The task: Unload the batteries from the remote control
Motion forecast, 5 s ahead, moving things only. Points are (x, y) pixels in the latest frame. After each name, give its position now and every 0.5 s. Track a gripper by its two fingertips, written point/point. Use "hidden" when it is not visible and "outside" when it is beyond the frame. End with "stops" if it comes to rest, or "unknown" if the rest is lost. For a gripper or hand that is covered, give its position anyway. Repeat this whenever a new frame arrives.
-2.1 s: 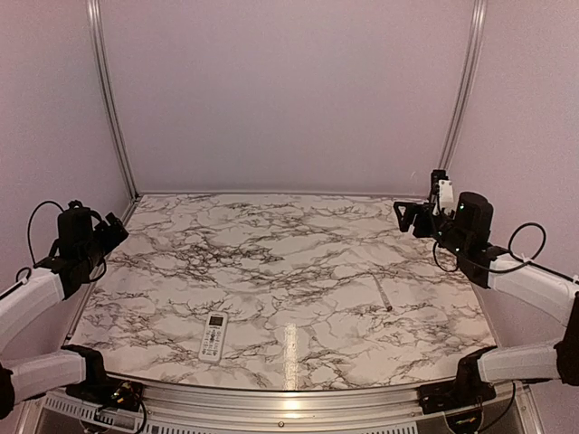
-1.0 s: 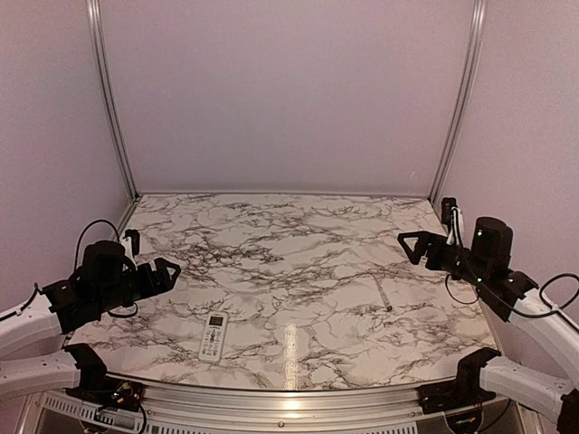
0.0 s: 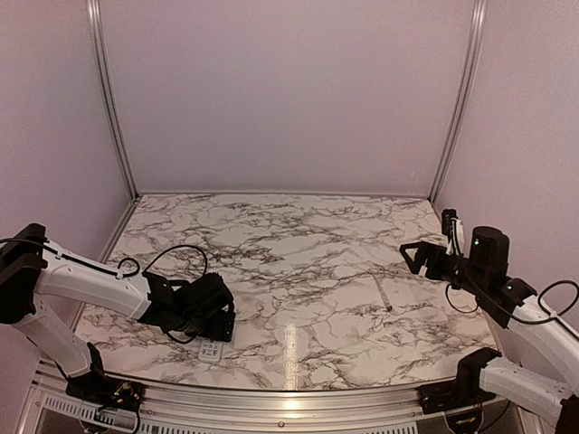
white remote control: (214, 336) (213, 337) (222, 327) (242, 300) (256, 278) (265, 266) (275, 266) (276, 265) (266, 263) (260, 261) (258, 261)
robot's left gripper: (201, 321)/(232, 327) (207, 328)/(226, 332) (217, 323)/(236, 328) (243, 282)/(260, 287) (258, 262)/(272, 269) (267, 243)/(276, 250) (279, 250)/(286, 257) (280, 247)/(286, 253) (271, 245)/(276, 251) (264, 243)/(267, 249) (263, 242)/(265, 250)
robot's right gripper: (400, 248)/(425, 253) (401, 248)/(425, 253) (394, 253)/(417, 257) (355, 268)/(373, 267) (319, 289)/(322, 272) (298, 289)/(293, 264) (277, 291)/(271, 274) (275, 303)/(265, 288) (270, 297)/(259, 282) (265, 291)/(253, 272) (252, 285)/(247, 270)

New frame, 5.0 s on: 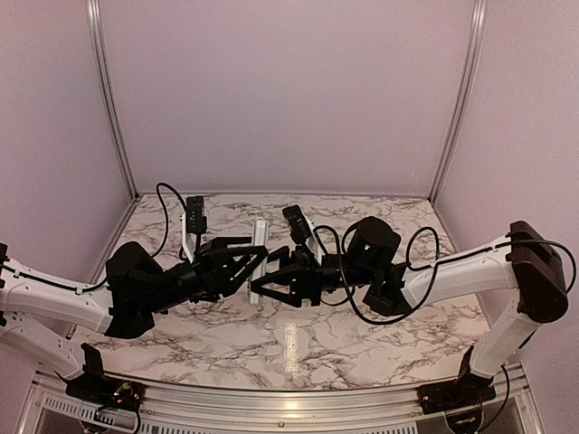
white remote control: (258, 261) (262, 267) (270, 277) (277, 291) (279, 296) (260, 283) (252, 263) (262, 264) (265, 264) (261, 262) (260, 259)
robot's left gripper: (264, 243)/(266, 251) (262, 250)/(269, 262) (261, 257)/(276, 284) (270, 269)/(277, 305) (286, 278)/(290, 297) (264, 262)/(270, 281) (252, 240)/(260, 263) (264, 241)/(268, 272) (268, 241)/(268, 275) (261, 239)/(259, 275) (254, 226)/(254, 272)
robot's right gripper: (251, 285)/(247, 272) (253, 293)/(251, 279) (267, 310)/(267, 292) (276, 321)/(273, 301) (278, 324)/(275, 304) (290, 315)/(292, 283) (312, 279)/(309, 267) (310, 262)/(295, 267) (304, 264)/(281, 265) (288, 266)/(280, 267) (284, 263)/(278, 263)

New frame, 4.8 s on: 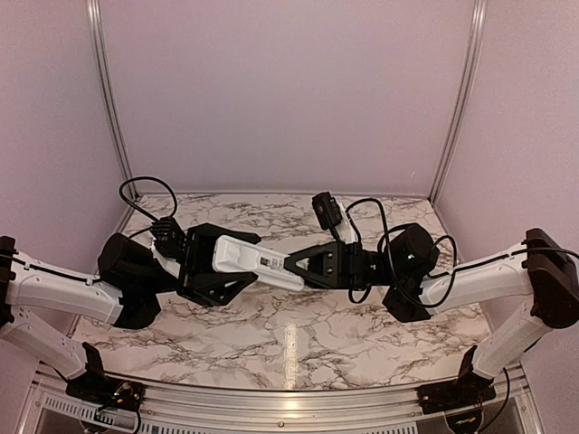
white remote control: (258, 262) (264, 252) (281, 249) (297, 251) (306, 258) (303, 273) (295, 287) (291, 287) (288, 289) stops
robot's left gripper: (257, 236)/(255, 273) (249, 218)/(253, 267) (223, 213)/(243, 237) (228, 244)/(250, 259) (240, 256)/(262, 272) (261, 268)/(260, 289) (268, 281)/(265, 293) (274, 288)/(271, 297) (277, 290)/(273, 300) stops
robot's right gripper: (286, 265)/(279, 265) (292, 254)/(287, 253) (302, 251)/(301, 249) (317, 253)/(318, 249) (323, 262)/(325, 258) (321, 274)/(322, 269) (313, 287)/(312, 282) (309, 285)/(308, 281) (305, 289)/(304, 285) stops

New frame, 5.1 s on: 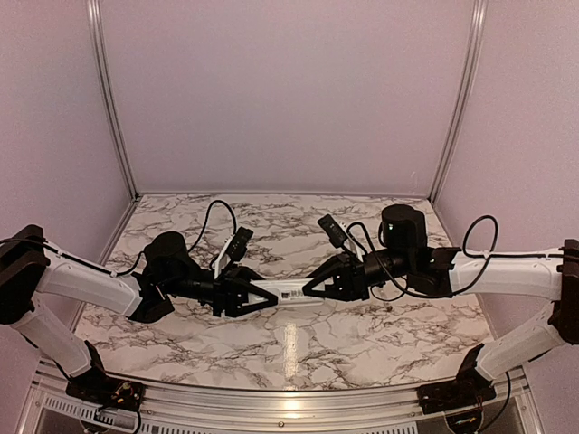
white remote control: (287, 292) (286, 288) (284, 282) (277, 275) (272, 269) (271, 268) (271, 266) (270, 266) (269, 267) stops
robot's left gripper: (280, 293)/(277, 301) (279, 291)/(278, 295) (277, 284)/(278, 288) (269, 275)/(272, 278) (265, 272)/(268, 274) stops
robot's right gripper: (304, 290)/(303, 286) (303, 284)/(302, 277) (312, 257)/(328, 243) (346, 258)/(377, 254) (341, 283)/(368, 278) (304, 270)/(325, 261) (282, 262)/(305, 253) (277, 264)/(299, 255) (275, 264)/(297, 256) stops

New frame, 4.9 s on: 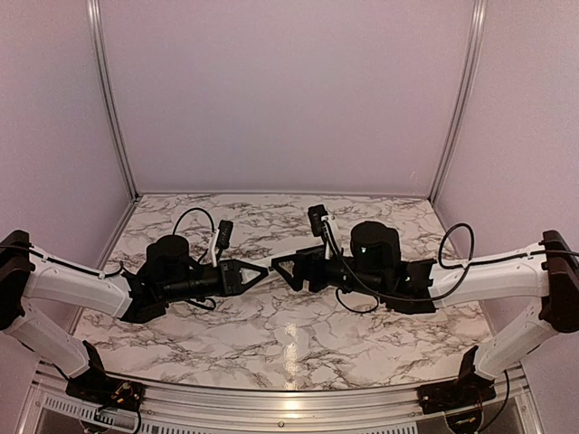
robot's right gripper: (272, 263)/(296, 256) (269, 269)/(292, 261) (268, 268)/(290, 261) (267, 265)/(290, 258) (265, 267)/(288, 260) (264, 269)/(286, 261) (265, 271)/(285, 263) (272, 271)/(288, 263) (280, 270)/(290, 264) stops

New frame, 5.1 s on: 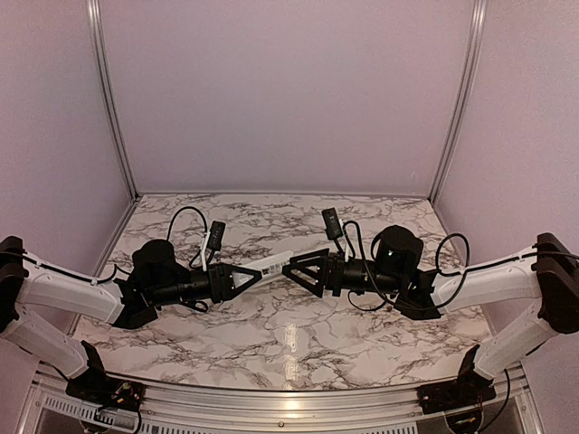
robot's right gripper: (283, 271)/(290, 264) (283, 273)/(289, 266) (282, 271)/(288, 269) (284, 269)/(289, 269) (286, 270)/(290, 270) (290, 269)/(291, 270) (293, 268)/(292, 269) (294, 265)/(291, 267) (296, 261)/(290, 264) (296, 263)/(291, 265) (286, 289)/(284, 288)

